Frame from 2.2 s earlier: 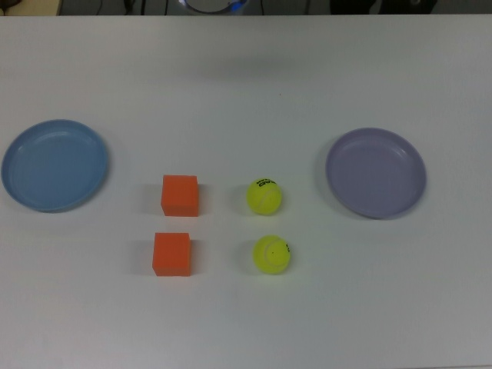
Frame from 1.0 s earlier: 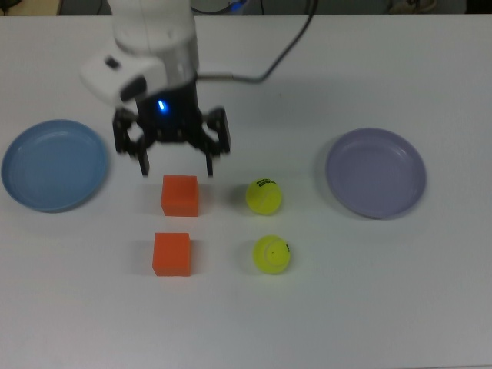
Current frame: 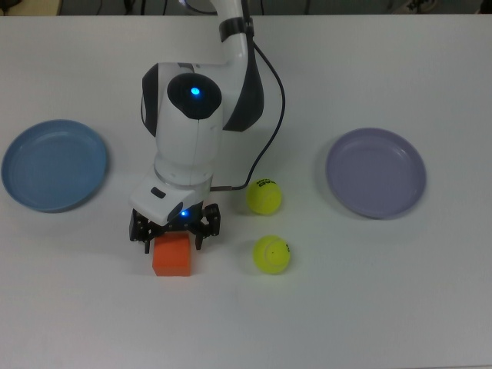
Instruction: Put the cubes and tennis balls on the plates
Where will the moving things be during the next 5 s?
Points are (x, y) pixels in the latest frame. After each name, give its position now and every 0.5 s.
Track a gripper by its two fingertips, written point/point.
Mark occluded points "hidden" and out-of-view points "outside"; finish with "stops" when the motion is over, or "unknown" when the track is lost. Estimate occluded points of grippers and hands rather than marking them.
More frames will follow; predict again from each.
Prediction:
orange cube: (172, 254) (174, 260) (114, 191) (60, 151) (54, 148) (64, 145) stops
orange cube: hidden hidden (180, 195) (180, 195) (180, 195) (180, 195) (180, 195) (180, 195) (181, 195) (179, 198) (166, 204)
gripper: (137, 247)/(184, 245) (142, 253)/(175, 251) (90, 159)/(125, 165) (29, 129)/(61, 140) (15, 125)/(62, 142) (54, 140)/(105, 152) (143, 183)/(195, 186) (149, 193)/(197, 194) (152, 192)/(197, 192) (157, 195)/(187, 195) (157, 197)/(179, 198)

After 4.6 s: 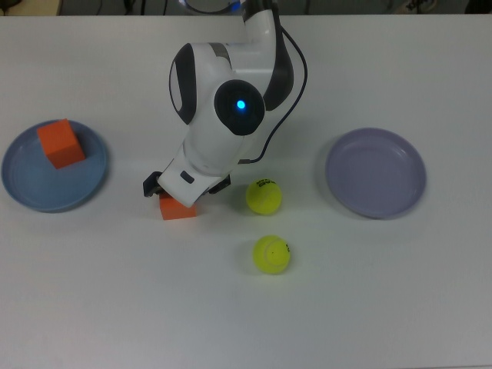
orange cube: (178, 200) (162, 206) (156, 208) (156, 208) (156, 208) (156, 207) (153, 207) (120, 202) (55, 182) (55, 179) (55, 178)
gripper: (159, 195)/(184, 195) (150, 197)/(180, 200) (109, 186)/(157, 196) (100, 184)/(148, 194) (111, 186)/(159, 195) (120, 195)/(166, 203) (127, 204)/(166, 210) (93, 195)/(127, 203) (28, 164)/(65, 180) (33, 159)/(79, 180) (139, 182)/(191, 192)

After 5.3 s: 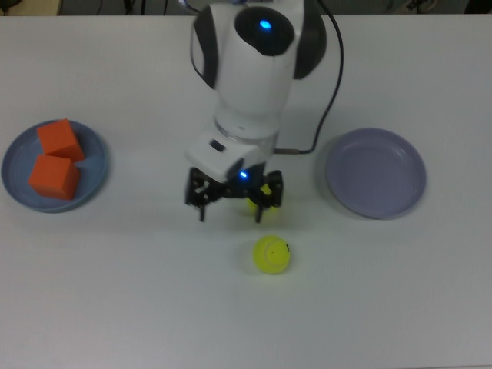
yellow tennis ball: (271, 254) (271, 254) (275, 255) (298, 248) (344, 209) (363, 166) (354, 167) (346, 169) stops
yellow tennis ball: (264, 197) (264, 197) (264, 197) (264, 197) (264, 197) (264, 197) (264, 197) (259, 197) (253, 199) (252, 202) (271, 204)
gripper: (190, 215)/(242, 218) (235, 253)/(282, 248) (242, 263)/(276, 258) (264, 261)/(296, 256) (315, 211)/(346, 206) (342, 174)/(373, 168) (334, 171)/(377, 165) (234, 179)/(277, 184) (222, 186)/(264, 190) (224, 191)/(251, 193) (229, 195)/(255, 196)

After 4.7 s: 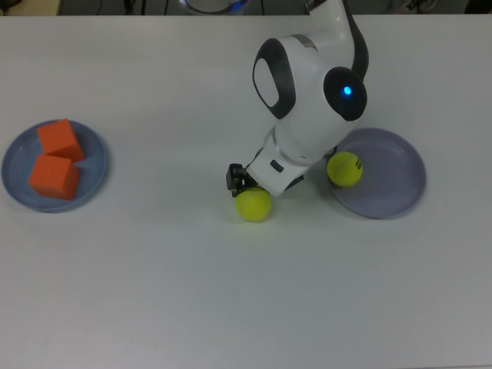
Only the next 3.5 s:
yellow tennis ball: (253, 204) (285, 204) (373, 181) (391, 172) (396, 178) (383, 182) (382, 163) (377, 159)
gripper: (225, 193)/(251, 194) (255, 195)/(281, 195) (349, 178)/(374, 171) (368, 167)/(392, 161) (367, 164)/(403, 156) (343, 150)/(392, 146) (231, 82)/(289, 88) (190, 31)/(247, 38)

